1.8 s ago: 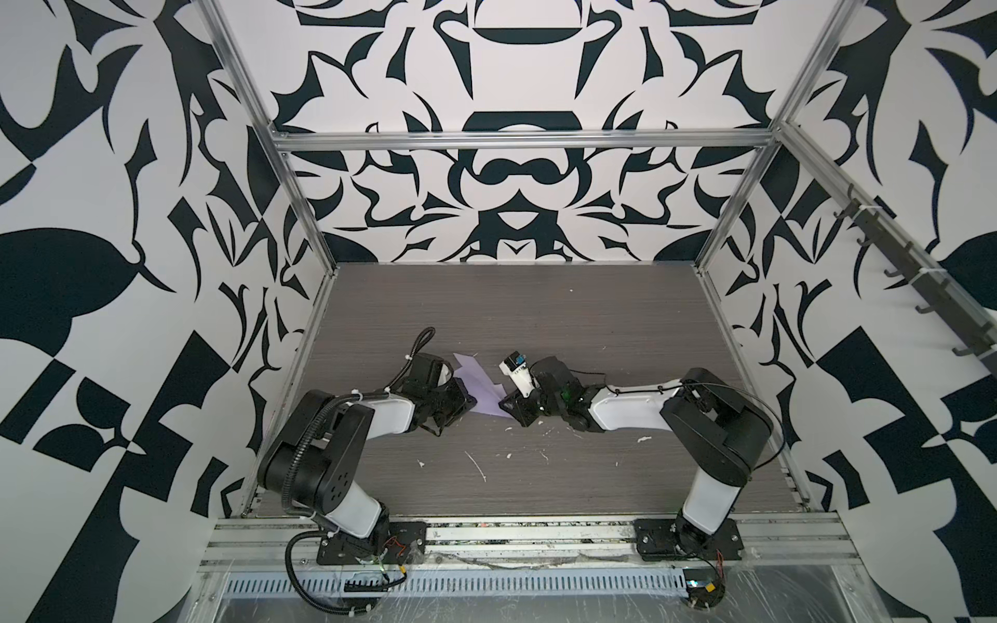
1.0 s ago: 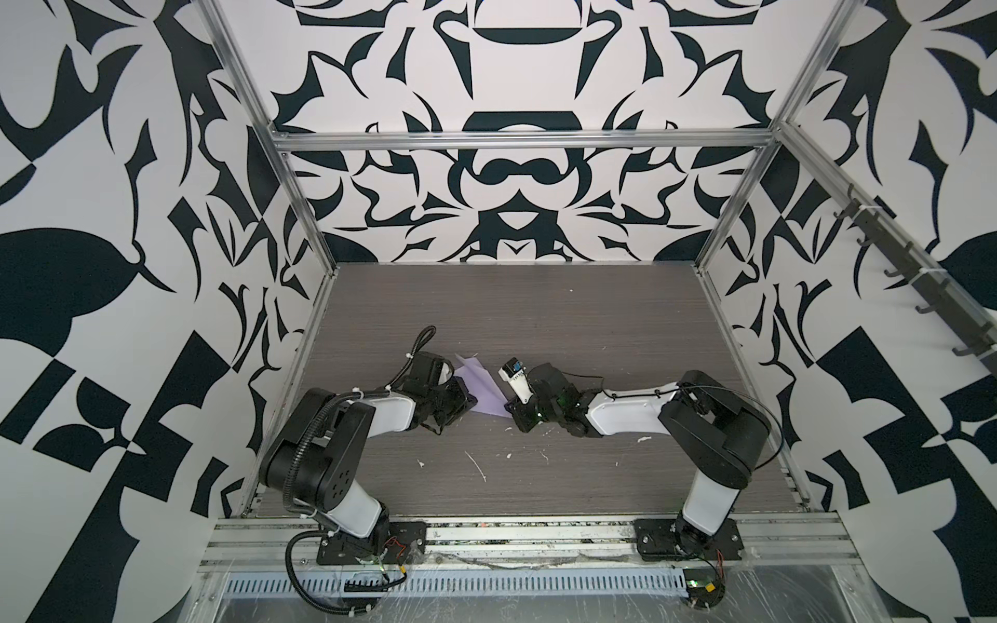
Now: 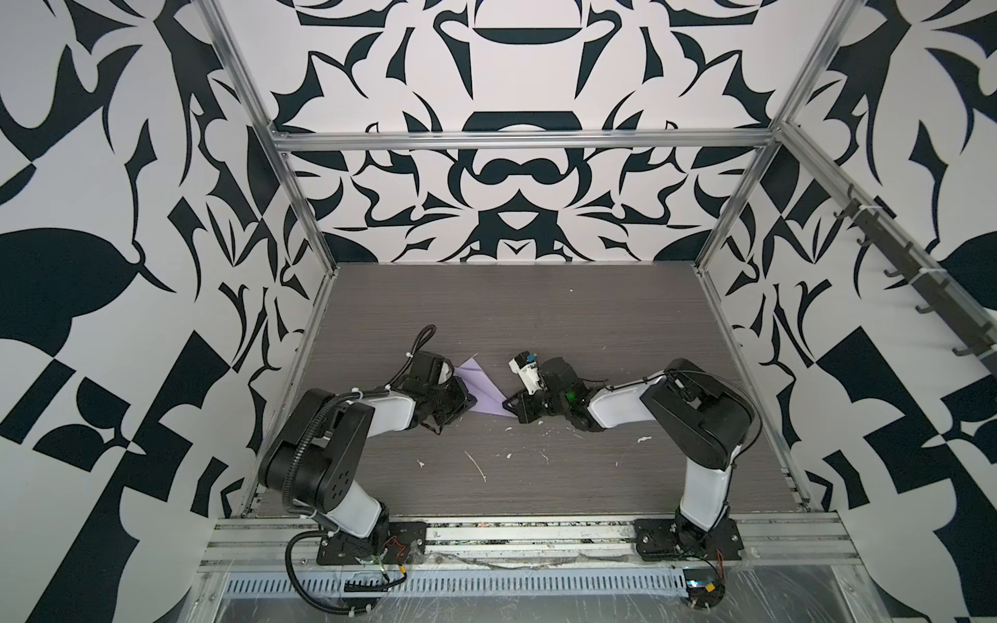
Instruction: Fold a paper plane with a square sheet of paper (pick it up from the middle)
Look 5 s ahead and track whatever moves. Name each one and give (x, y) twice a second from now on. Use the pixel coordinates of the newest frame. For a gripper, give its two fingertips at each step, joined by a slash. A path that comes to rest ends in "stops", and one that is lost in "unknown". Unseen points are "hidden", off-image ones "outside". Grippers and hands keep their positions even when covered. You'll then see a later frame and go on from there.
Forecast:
robot's left gripper: (475, 402)/(476, 400) (480, 386)/(483, 383) (487, 384)/(489, 382) stops

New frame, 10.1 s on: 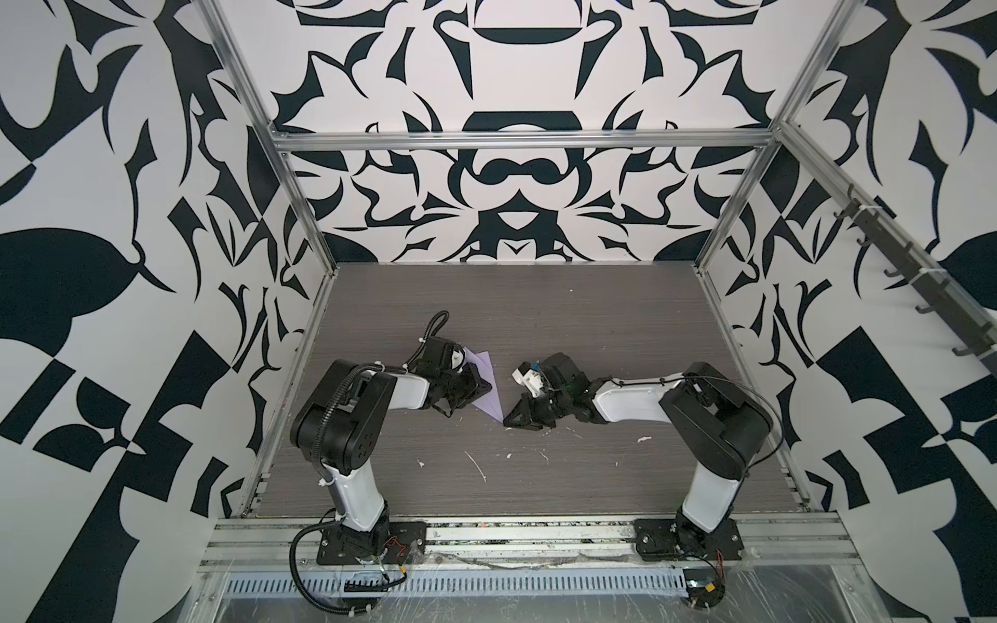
robot's left gripper: (490, 388)/(490, 388) (490, 388)/(490, 387) (490, 381)/(494, 379) (492, 392)/(494, 391) (495, 404)/(496, 404) (486, 395)/(488, 394) (476, 380)/(479, 379) (457, 363)/(459, 361) (446, 343)/(449, 341) (494, 391)/(498, 391) (503, 398)/(505, 398)

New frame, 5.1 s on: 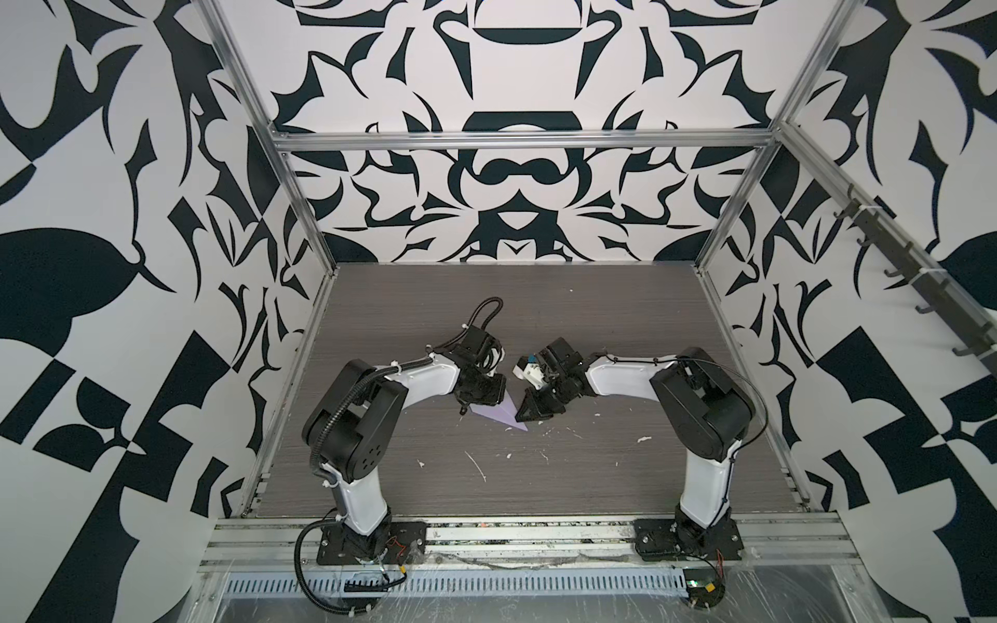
robot's left gripper: (501, 398)/(503, 398) (493, 396)/(495, 397) (481, 388)/(483, 389) (460, 371)/(463, 372) (462, 366)/(466, 366) (491, 395)/(492, 394) (489, 393)/(489, 393) (488, 393)/(488, 393) (488, 393)/(488, 393) (489, 376)/(500, 373) (487, 387)/(502, 376)
robot's right gripper: (517, 421)/(517, 421) (517, 421)/(517, 421) (517, 420)/(517, 420) (517, 420)/(517, 420) (517, 420)/(517, 420) (517, 419)/(517, 419) (505, 408)/(505, 408) (500, 409)/(500, 409) (522, 425)/(522, 425) (528, 402)/(528, 402) (523, 389)/(536, 388)

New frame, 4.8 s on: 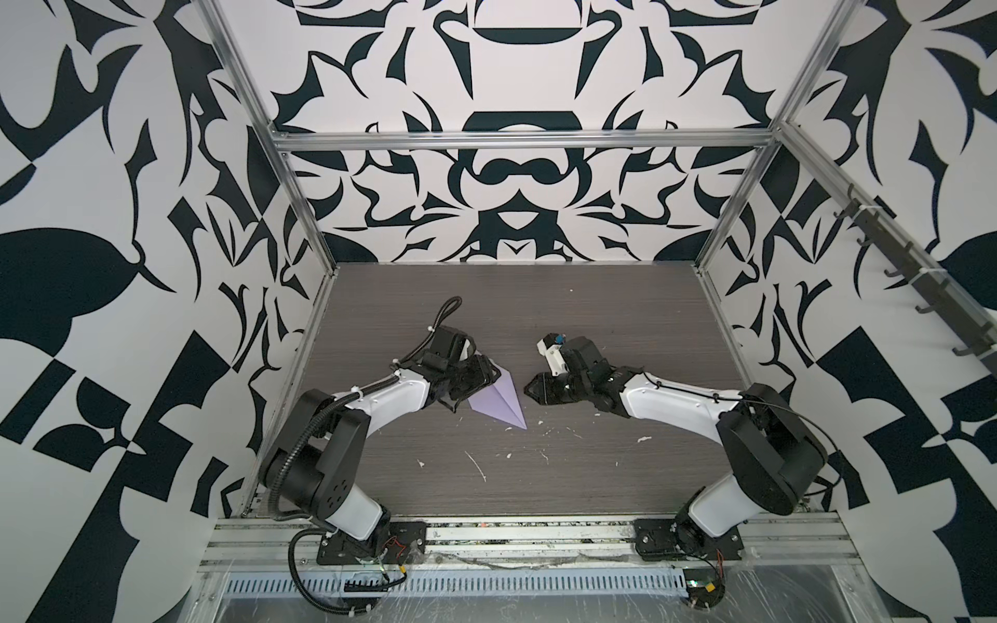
folded purple paper: (497, 399) (497, 399) (461, 384) (439, 367) (446, 364) (467, 379) (481, 383) (481, 383) (481, 383) (472, 374) (473, 372)
robot's left gripper: (483, 384)/(500, 373) (496, 379)/(504, 373) (486, 355)/(487, 355) (443, 353)/(444, 354) (462, 367)/(467, 369) (491, 360)/(511, 360) (461, 385)/(476, 383) (453, 385)/(474, 384) (443, 394)/(471, 391) (441, 396)/(459, 391) (454, 394)/(458, 392)
robot's right gripper: (524, 391)/(532, 390) (527, 387)/(541, 386) (541, 368)/(554, 369) (558, 367)/(572, 368) (568, 371)/(582, 373) (563, 375)/(577, 377) (541, 380)/(555, 382) (530, 382)/(543, 384) stops

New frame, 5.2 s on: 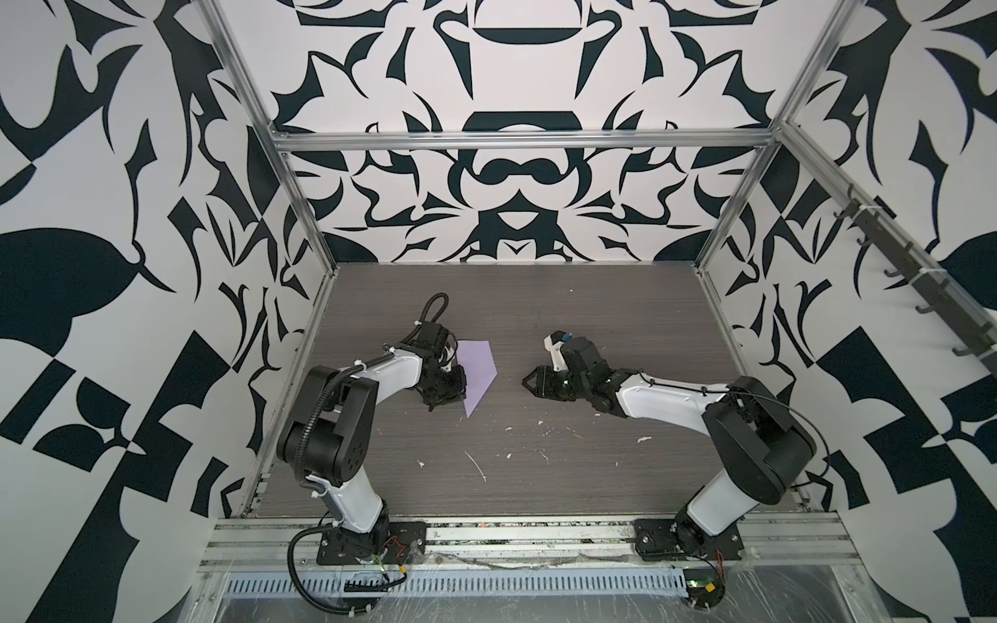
folded purple paper: (474, 372) (494, 376) (495, 375) (500, 373) (518, 369) (547, 365) (555, 366) stops
robot's left gripper: (464, 398)/(466, 397) (480, 401)/(481, 401) (481, 399)/(482, 399) (481, 399)/(482, 399) (476, 374)/(497, 370) (508, 378)/(536, 392) (530, 380)/(546, 401) (539, 386)/(544, 393) stops
robot's right gripper: (523, 383)/(534, 385) (511, 387)/(521, 390) (504, 380)/(512, 385) (499, 380)/(501, 381) (525, 375)/(525, 375) (553, 376)/(553, 376) (558, 374)/(558, 374) (556, 379)/(556, 379) stops

